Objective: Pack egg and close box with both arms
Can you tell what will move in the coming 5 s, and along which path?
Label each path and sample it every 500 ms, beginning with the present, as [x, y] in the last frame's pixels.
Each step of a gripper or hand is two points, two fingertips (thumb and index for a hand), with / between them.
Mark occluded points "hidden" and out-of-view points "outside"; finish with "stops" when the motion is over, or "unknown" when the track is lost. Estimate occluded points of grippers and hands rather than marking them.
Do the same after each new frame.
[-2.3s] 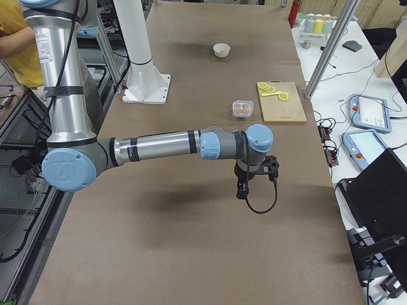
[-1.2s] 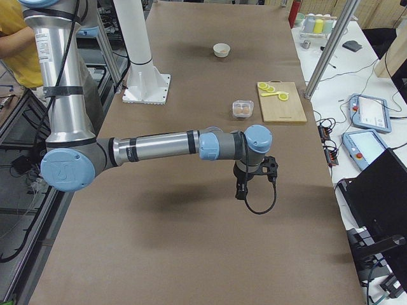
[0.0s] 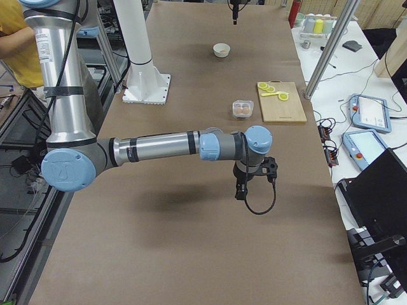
robot's left gripper: [235, 23]/[234, 29] [230, 32]/[229, 39] [226, 38]/[225, 45] [228, 44]/[225, 51] [227, 45]/[225, 52] [222, 45]/[221, 52] [220, 43]/[220, 49] [222, 45]/[222, 51] [220, 48]/[221, 54] stops

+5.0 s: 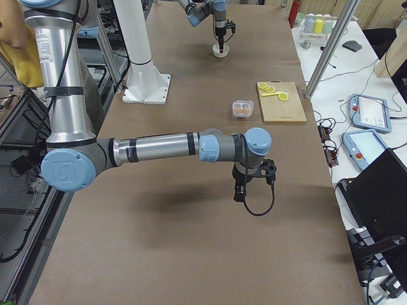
brown egg: [223, 51] [223, 51] [223, 51] [223, 51] [224, 51] [224, 51] [224, 51] [224, 50] [225, 48] [226, 45] [231, 43]
hand on the left: outside outside outside outside outside outside outside [21, 17]/[34, 27] [25, 19]/[37, 27] [32, 22]/[42, 28] [34, 25]/[43, 30]
robot's left gripper: [221, 50]/[221, 56] [221, 50]/[221, 56] [221, 50]/[221, 56] [221, 50]/[221, 56] [221, 50]/[221, 56] [222, 52]/[222, 57] [222, 53]/[222, 58] [222, 54]/[222, 57] [222, 54]/[222, 57] [223, 48]/[223, 51] [227, 44]/[227, 47]

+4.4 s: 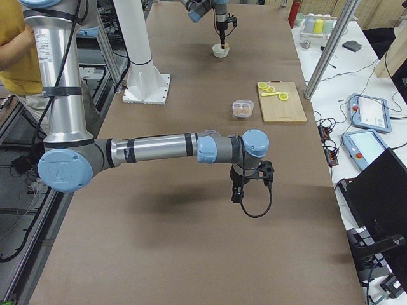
brown egg: [225, 46] [230, 43] [235, 47] [238, 57] [240, 70] [241, 82] [244, 87] [244, 91] [242, 95] [241, 97] [240, 99]
robot's left gripper: [223, 49]/[223, 52] [226, 43]/[226, 47] [232, 48]/[233, 51] [235, 60]/[235, 63] [238, 74]/[237, 77] [239, 85]/[237, 88] [243, 89]/[241, 93] [243, 92]/[241, 95] [242, 96]/[239, 99] [240, 98]/[236, 102] [240, 99]/[237, 103]

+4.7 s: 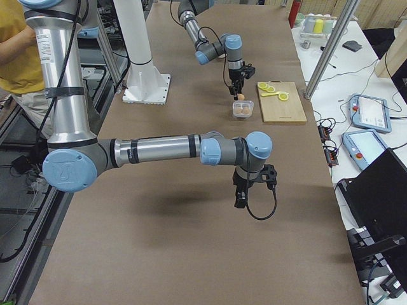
brown egg: [240, 97] [240, 101] [239, 104] stops
hand on the left: [35, 25]/[45, 30] [35, 25]/[45, 30] [35, 25]/[45, 30] [35, 25]/[45, 30] [35, 24]/[45, 29] [35, 24]/[45, 29] [35, 24]/[45, 29] [35, 24]/[45, 29] [36, 23]/[45, 29] [39, 23]/[47, 29] [43, 23]/[50, 29]
robot's left gripper: [240, 99]/[236, 102] [241, 99]/[237, 103] [241, 99]/[237, 103] [242, 96]/[235, 103] [240, 81]/[234, 88] [240, 56]/[235, 62] [242, 33]/[239, 39] [243, 15]/[242, 21] [236, 10]/[235, 16] stops
robot's right gripper: [236, 186]/[237, 206] [235, 187]/[237, 208] [235, 188]/[237, 208] [235, 188]/[237, 208] [235, 187]/[237, 207] [235, 186]/[237, 206] [236, 185]/[238, 205] [235, 184]/[237, 204] [234, 184]/[236, 204] [233, 170]/[235, 190] [234, 149]/[236, 168]

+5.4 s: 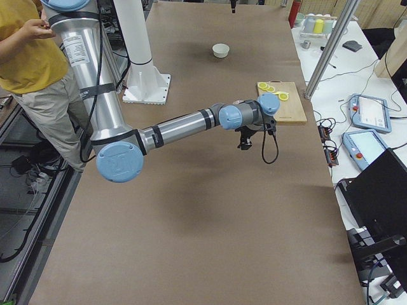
robot's right gripper: [236, 133]/[239, 149] [240, 124]/[242, 134] [244, 121]/[246, 127] [245, 116]/[245, 117] [244, 114]/[244, 114] [245, 108]/[245, 109] [247, 100]/[247, 100] [256, 94]/[258, 98] [265, 109]/[269, 124] [267, 143]/[271, 161] [263, 181]/[268, 201]

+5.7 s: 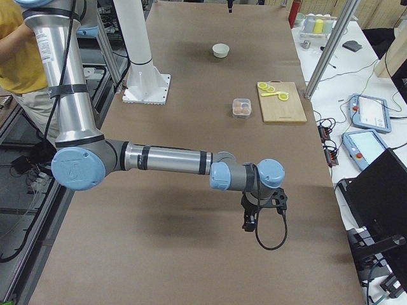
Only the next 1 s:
robot's left gripper: [231, 10]/[230, 16] [234, 8]/[233, 13] [238, 4]/[237, 8]
robot's right gripper: [244, 205]/[246, 227] [245, 205]/[246, 227] [250, 195]/[251, 217]

